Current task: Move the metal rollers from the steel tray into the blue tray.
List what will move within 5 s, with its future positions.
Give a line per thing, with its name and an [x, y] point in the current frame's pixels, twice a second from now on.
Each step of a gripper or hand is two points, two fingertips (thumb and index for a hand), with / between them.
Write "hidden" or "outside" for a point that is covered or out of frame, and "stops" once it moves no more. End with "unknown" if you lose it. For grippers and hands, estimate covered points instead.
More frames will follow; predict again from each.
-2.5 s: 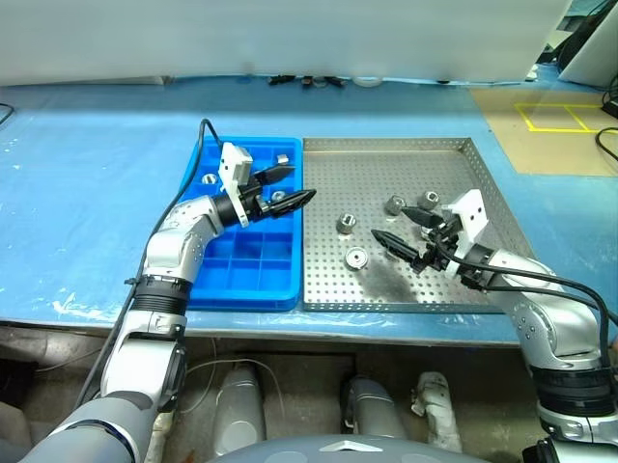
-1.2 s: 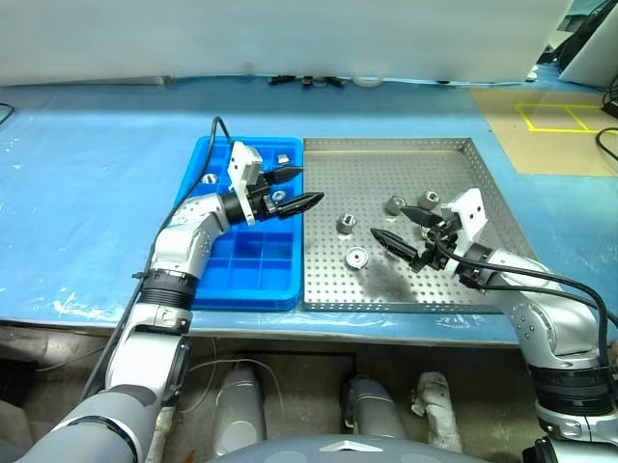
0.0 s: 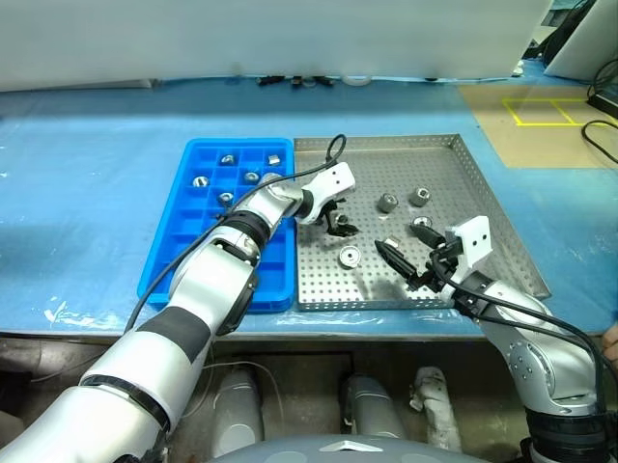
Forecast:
metal roller: [339, 221] [332, 220] [323, 201] [314, 171] [253, 167] [202, 196] [200, 207] [203, 209] [215, 211] [193, 220] [184, 225]
metal roller: [350, 257] [342, 256] [341, 256] [343, 257] [350, 260] [366, 261] [366, 261] [366, 260] [368, 259] [355, 258] [344, 254]
metal roller: [387, 203] [378, 201] [376, 201] [379, 201] [385, 202] [408, 209] [408, 208] hidden hidden [394, 204] [380, 201]
metal roller: [420, 197] [410, 194] [407, 194] [410, 195] [421, 198] [443, 206] [442, 204] [443, 204] [445, 205] [428, 199] [412, 194]
metal roller: hidden hidden hidden [262, 200] [270, 198] [289, 195] [288, 194] [290, 194] [294, 193] hidden hidden
left gripper: [345, 203]/[359, 231] [336, 212]/[347, 230] [332, 195]/[341, 211] [328, 164]/[336, 180] [268, 157]/[278, 173] [210, 185]/[225, 195] [205, 197]/[221, 205] [209, 185]/[227, 195] [223, 166]/[244, 180] [351, 206]/[360, 233] [357, 239]/[360, 267]
right gripper: [375, 240]/[409, 225] [380, 245]/[416, 231] [377, 242]/[412, 228] [370, 236]/[404, 221] [336, 236]/[362, 211] [301, 240]/[320, 208] [299, 244]/[317, 212] [309, 241]/[329, 211] [322, 240]/[342, 210] [377, 259]/[406, 236] [387, 269]/[423, 252]
hand on the right: [614, 330]/[604, 339] [613, 294]/[604, 306] [613, 292]/[602, 304] [615, 302]/[604, 314] [616, 331]/[607, 339] outside outside outside outside outside [612, 313]/[595, 331]

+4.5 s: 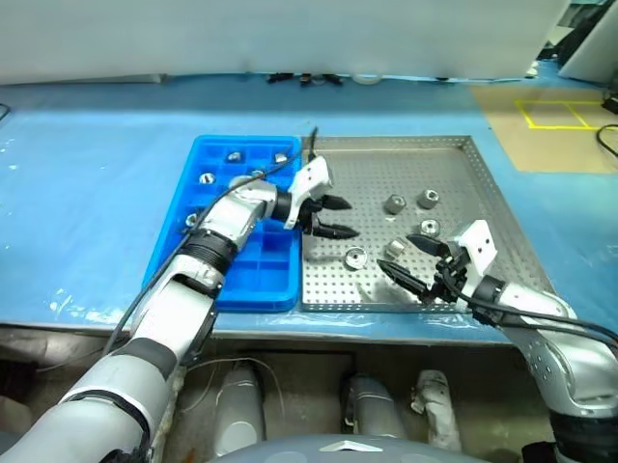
metal roller: [193, 220] [184, 225] [180, 228] [184, 226] [192, 221] [215, 212] [222, 208] [223, 208] [217, 212] [197, 220] [182, 228]
metal roller: [355, 258] [344, 254] [341, 250] [315, 229] [274, 198] [214, 230] [197, 258] [203, 260] [210, 256] hidden [169, 280]
metal roller: [395, 248] [383, 243] [381, 244] hidden hidden hidden hidden hidden hidden [394, 249] [382, 242]
metal roller: [394, 204] [380, 201] [377, 201] hidden hidden [422, 212] [423, 212] [423, 212] [416, 210] [394, 204] [380, 200]
metal roller: [428, 199] [412, 194] [409, 194] [414, 196] [425, 199] [451, 208] [458, 211] [458, 210] [450, 207] [426, 199] [410, 193]
metal roller: hidden hidden hidden hidden [278, 196] [296, 194] [302, 194] [303, 193] [305, 193] hidden [263, 198]
left gripper: [351, 206]/[360, 233] [357, 239]/[360, 267] [349, 240]/[355, 263] [322, 220]/[331, 240] [282, 188]/[295, 207] [221, 219]/[238, 234] [199, 243]/[218, 258] [205, 207]/[228, 230] [265, 163]/[288, 186] [357, 177]/[377, 194] [382, 214]/[399, 243]
right gripper: [377, 259]/[406, 236] [387, 269]/[423, 252] [386, 267]/[421, 248] [360, 259]/[391, 234] [319, 246]/[341, 214] [289, 247]/[302, 209] [285, 255]/[296, 217] [293, 255]/[305, 219] [314, 246]/[333, 213] [346, 238]/[378, 214] [362, 243]/[398, 221]

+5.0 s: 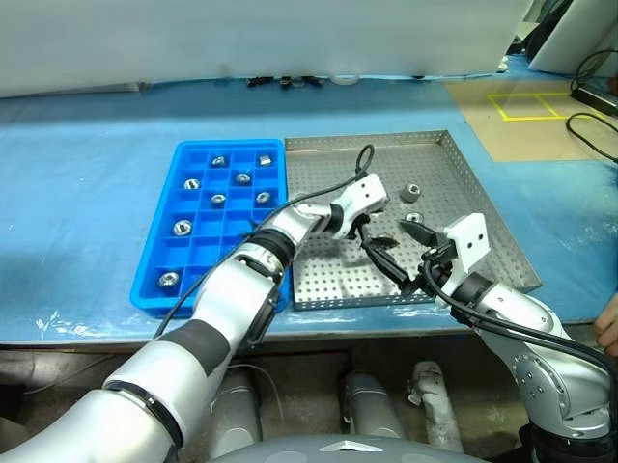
metal roller: [182, 228] [181, 229] [170, 234] hidden hidden hidden hidden [210, 215] [209, 216] hidden hidden
metal roller: [169, 280] [167, 282] [158, 288] hidden hidden hidden [198, 264] [193, 265] [191, 266] hidden hidden
metal roller: [382, 242] [380, 242] [372, 238] [355, 206] [339, 173] [284, 176] [238, 217] [235, 232] [230, 242] [226, 243] [222, 243]
metal roller: [380, 200] [379, 200] hidden hidden [376, 200] [395, 205] [415, 210] [410, 207] hidden hidden hidden
metal roller: [410, 193] [408, 193] [397, 188] [401, 190] [405, 191] [427, 199] [448, 206] [442, 203] [441, 203] hidden hidden
metal roller: [263, 198] [261, 199] [251, 201] [254, 201] [258, 201] [276, 199] [294, 195] [289, 195] [288, 195] hidden hidden
left gripper: [382, 214]/[399, 243] [372, 232]/[385, 259] [369, 233]/[386, 251] [357, 201]/[369, 218] [346, 169]/[352, 186] [290, 170]/[298, 186] [241, 211]/[251, 226] [243, 213]/[252, 228] [262, 196]/[273, 214] [303, 177]/[315, 197] [326, 160]/[342, 189]
right gripper: [362, 243]/[398, 221] [373, 251]/[413, 234] [395, 275]/[436, 262] [381, 255]/[419, 238] [368, 236]/[403, 214] [331, 226]/[357, 197] [302, 231]/[322, 197] [306, 235]/[326, 203] [321, 224]/[344, 199] [355, 196]/[382, 184] [371, 182]/[403, 179]
hand on the right: [611, 307]/[596, 326] [609, 304]/[592, 325] [596, 291]/[580, 311] [601, 297]/[585, 315] [606, 302]/[589, 319] outside outside outside outside outside outside

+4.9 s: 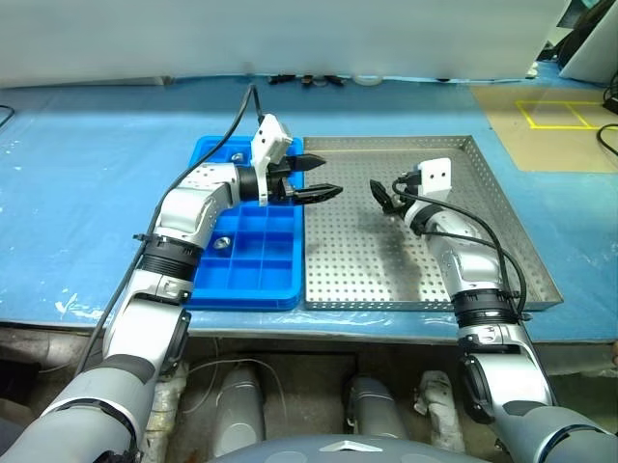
metal roller: hidden hidden hidden [196, 221] [208, 215] [217, 213] [208, 214] [208, 214] [208, 214] [208, 214] hidden
metal roller: hidden hidden hidden [181, 272] [191, 266] [199, 260] [191, 262] [191, 262] [191, 262] [189, 263] [184, 264]
metal roller: [222, 243] [224, 243] [223, 243] [219, 244] [231, 240] [239, 237] [230, 237] [229, 237] [229, 237] [227, 238] [223, 239]
metal roller: hidden [395, 205] [391, 204] [365, 195] [302, 206] [284, 221] [267, 211] [255, 202] [262, 215] [261, 216] [257, 217]
left gripper: [326, 160]/[343, 189] [323, 159]/[341, 190] [319, 159]/[337, 190] [289, 162]/[307, 192] [223, 183]/[246, 210] [207, 211]/[232, 236] [211, 206]/[234, 232] [209, 204]/[232, 230] [216, 201]/[239, 228] [232, 189]/[255, 214] [235, 176]/[258, 201]
right gripper: [371, 179]/[403, 176] [372, 194]/[403, 187] [376, 199]/[397, 191] [349, 195]/[371, 185] [285, 215]/[301, 197] [267, 231]/[283, 213] [251, 221]/[268, 204] [241, 212]/[259, 196] [246, 207]/[267, 185] [271, 193]/[286, 167] [273, 195]/[279, 159]

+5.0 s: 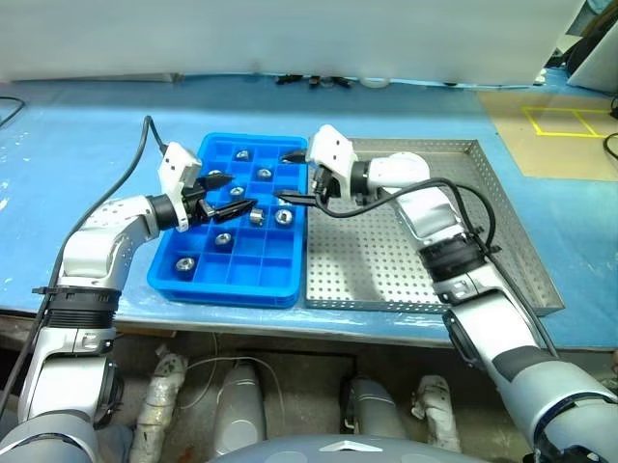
metal roller: hidden hidden hidden hidden [191, 221] [194, 219] [193, 219] [192, 220] [189, 221] [206, 214] [216, 211]
metal roller: [184, 264] [196, 258] hidden hidden [177, 270] [179, 269] [178, 269] [176, 270] [174, 272] [188, 262] [197, 257]
metal roller: [223, 239] [234, 235] [217, 242] [214, 242] [214, 243] [216, 242] [215, 242] [214, 243] [211, 244] [226, 238] [235, 235]
metal roller: [257, 217] [267, 214] [251, 218] [248, 218] [247, 219] [250, 218] [249, 219] [379, 126] [315, 169] [272, 207] [269, 215]
metal roller: hidden [445, 205] [423, 198] [382, 174] [368, 199] [369, 206] [367, 206] [370, 205] [360, 199] [289, 232] [278, 258]
metal roller: [285, 200] [296, 200] [278, 201] [276, 202] [275, 202] [278, 201] hidden [277, 202] [274, 202] [289, 200] [297, 197]
left gripper: [235, 176]/[258, 201] [247, 170]/[273, 194] [305, 148]/[326, 175] [313, 144]/[331, 172] [296, 141]/[314, 169] [258, 141]/[280, 163] [249, 141]/[272, 163] [248, 140]/[272, 162] [258, 142]/[281, 165] [223, 184]/[250, 207] [207, 198]/[236, 222]
right gripper: [273, 195]/[279, 159] [348, 155]/[371, 132] [401, 177]/[426, 168] [414, 191]/[441, 184] [375, 188]/[405, 182] [358, 191]/[385, 184] [347, 198]/[375, 190] [356, 203]/[379, 193] [346, 199]/[370, 190] [277, 242]/[293, 221] [268, 269]/[279, 245]
hand on the left: outside outside [452, 169]/[433, 164] [393, 176]/[377, 164] [376, 166]/[366, 167] [305, 191]/[295, 194] [252, 221]/[241, 214] [375, 117]/[369, 117] [316, 158]/[310, 153] [288, 185]/[285, 176] [298, 198]/[288, 193]
hand on the right: outside outside outside outside outside [560, 239]/[545, 240] [562, 239]/[547, 242] [560, 239]/[545, 242] [558, 241]/[543, 245] [577, 255]/[562, 259] [589, 264]/[574, 268]

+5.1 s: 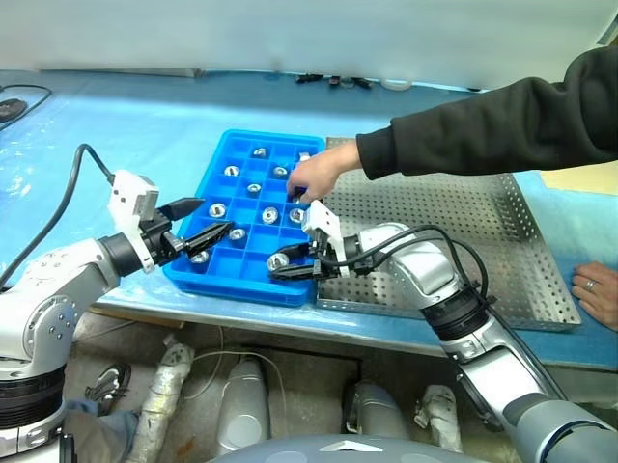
metal roller: [217, 210] [217, 210] [218, 210] [217, 210] [215, 211] [202, 215] stops
metal roller: [199, 257] [199, 257] [199, 257] [200, 257] [198, 258] [186, 264] stops
metal roller: [237, 234] [237, 233] [237, 233] [237, 233] [234, 234] [223, 238] stops
metal roller: [270, 215] [271, 215] [274, 214] [274, 213] [272, 213] [259, 215] [255, 216] [256, 215] [256, 217] [255, 221] [255, 223]
metal roller: [278, 262] [285, 264] [287, 267] [289, 271] [285, 271] [278, 273] [275, 273] stops
metal roller: [298, 196] [290, 176] hidden hidden hidden hidden hidden hidden hidden hidden hidden
metal roller: [297, 216] [293, 217] [293, 216] [293, 215] [290, 216] [279, 218] [274, 217] [276, 216] [274, 218] stops
left gripper: [205, 200]/[234, 224] [217, 191]/[245, 214] [223, 186]/[250, 209] [226, 181]/[253, 206] [237, 176]/[263, 201] [261, 166]/[284, 190] [268, 159]/[290, 185] [268, 161]/[290, 187] stops
right gripper: [269, 274]/[280, 250] [275, 276]/[287, 251] [277, 277]/[285, 247] [278, 278]/[283, 242] [305, 242]/[317, 212] [336, 234]/[359, 210] [342, 235]/[368, 213] [344, 237]/[370, 216] [349, 241]/[375, 221] stops
hand on the left: [302, 201]/[290, 196] [294, 183]/[281, 172] [300, 185]/[289, 172] [298, 218]/[286, 203] [293, 223]/[285, 210] [283, 223]/[274, 212] [276, 222]/[269, 210] [278, 225]/[270, 211] [276, 222]/[269, 209] [274, 216]/[269, 206] [274, 214]/[268, 205]
hand on the right: [591, 265]/[576, 269] [590, 265]/[575, 268] [590, 265]/[575, 268] [590, 264]/[575, 267] [586, 262]/[571, 265] [570, 250]/[555, 254] [565, 246]/[550, 249] stops

